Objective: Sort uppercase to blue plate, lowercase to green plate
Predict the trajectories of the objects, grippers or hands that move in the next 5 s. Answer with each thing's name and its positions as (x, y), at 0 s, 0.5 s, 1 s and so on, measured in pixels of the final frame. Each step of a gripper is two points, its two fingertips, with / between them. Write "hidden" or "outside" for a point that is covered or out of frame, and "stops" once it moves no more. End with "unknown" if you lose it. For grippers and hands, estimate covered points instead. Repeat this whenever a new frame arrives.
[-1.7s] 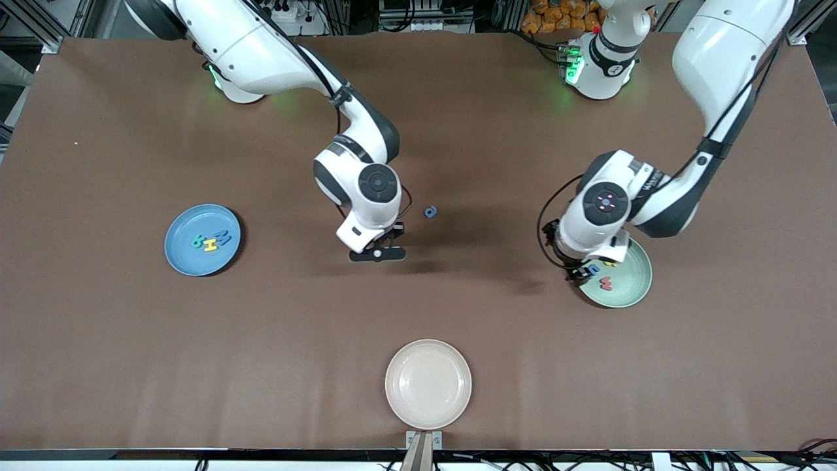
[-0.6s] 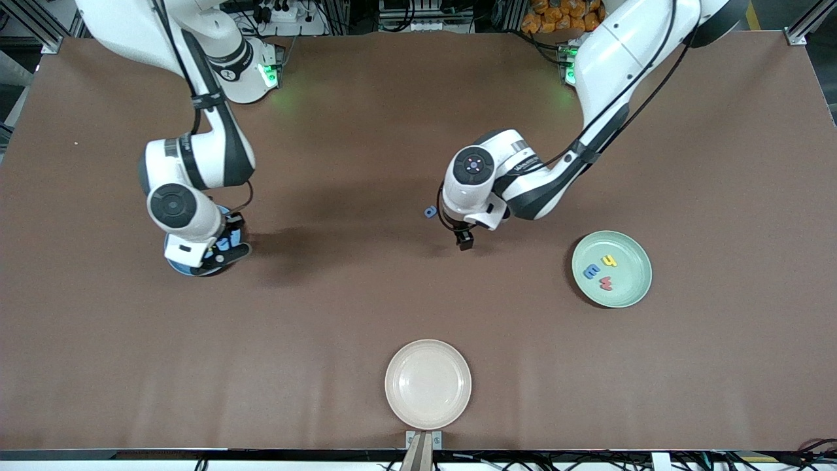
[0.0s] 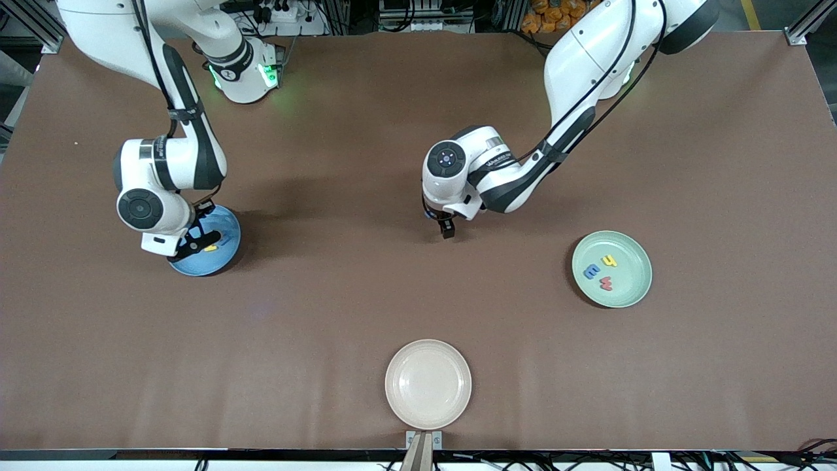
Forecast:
robot's right gripper: (188, 221)/(200, 215) (187, 224)/(205, 215) (187, 230)/(210, 220) (169, 222)/(199, 211) (133, 215)/(174, 202) (93, 216)/(144, 204) (67, 207)/(121, 198) (62, 204)/(117, 196) (50, 202)/(105, 195) stops

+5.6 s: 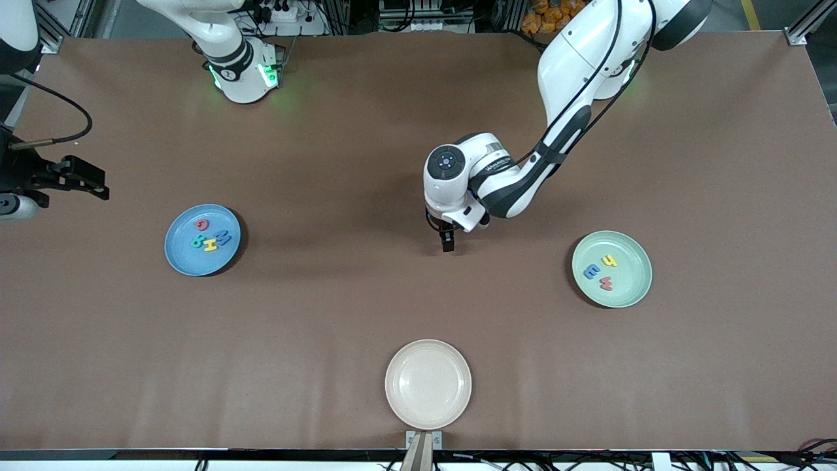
robot's left gripper: (447, 245)/(442, 215) (447, 245)/(442, 215) (473, 260)/(465, 228) (508, 256)/(497, 223) (500, 252)/(494, 219) (491, 249)/(494, 216) (460, 238)/(471, 207) (438, 232)/(461, 208) (423, 222)/(450, 204) (421, 219)/(448, 202) (419, 216)/(447, 199)
robot's right gripper: (50, 202)/(106, 195) (51, 202)/(106, 195) (50, 200)/(105, 194) (44, 199)/(100, 193) (40, 198)/(97, 192) (38, 188)/(95, 181) (43, 186)/(100, 179) (45, 186)/(101, 179) (38, 186)/(96, 178) (35, 185)/(93, 178) (32, 185)/(90, 178)

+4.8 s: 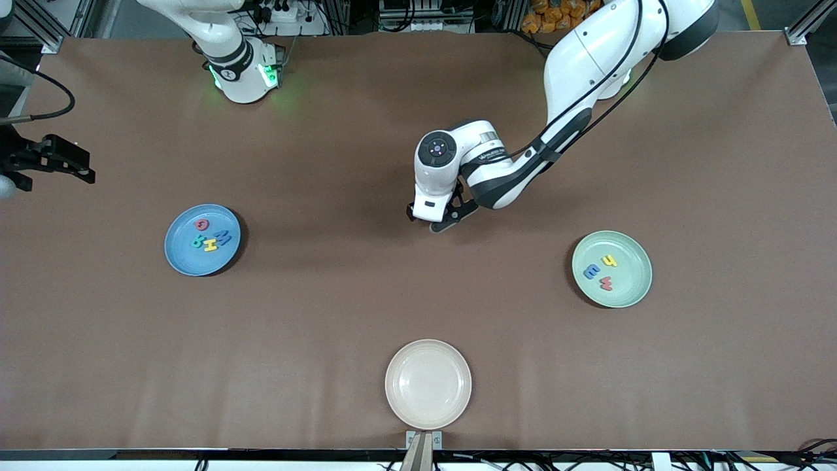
robot's left gripper: (421, 217)/(448, 201) (419, 217)/(447, 201) (418, 219)/(445, 203) (418, 219)/(445, 203) (420, 218)/(442, 205) (423, 217)/(434, 211) (452, 240)/(462, 232) (517, 250)/(526, 240) (607, 253)/(616, 243) (650, 255)/(659, 246) (634, 255)/(644, 247)

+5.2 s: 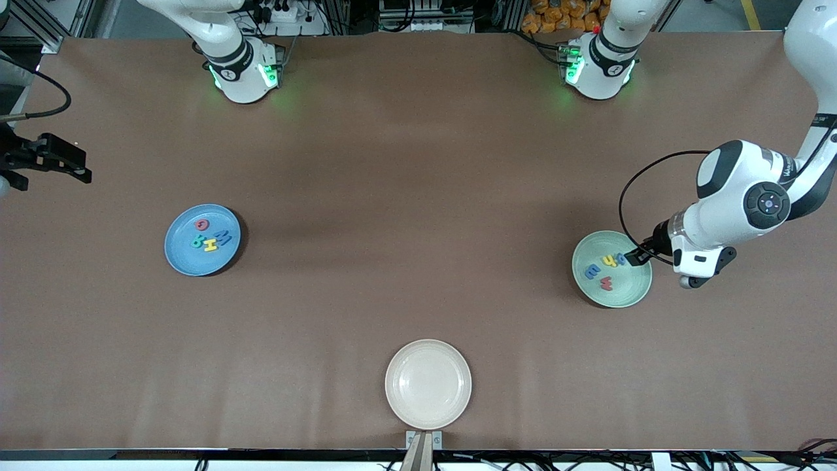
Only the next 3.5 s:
robot's left gripper: (631, 258)/(646, 245) (641, 268)/(669, 247) (655, 269)/(686, 250) (668, 260)/(704, 243) (688, 242)/(732, 228) (709, 189)/(764, 188) (706, 167)/(765, 169) (700, 171)/(758, 173)

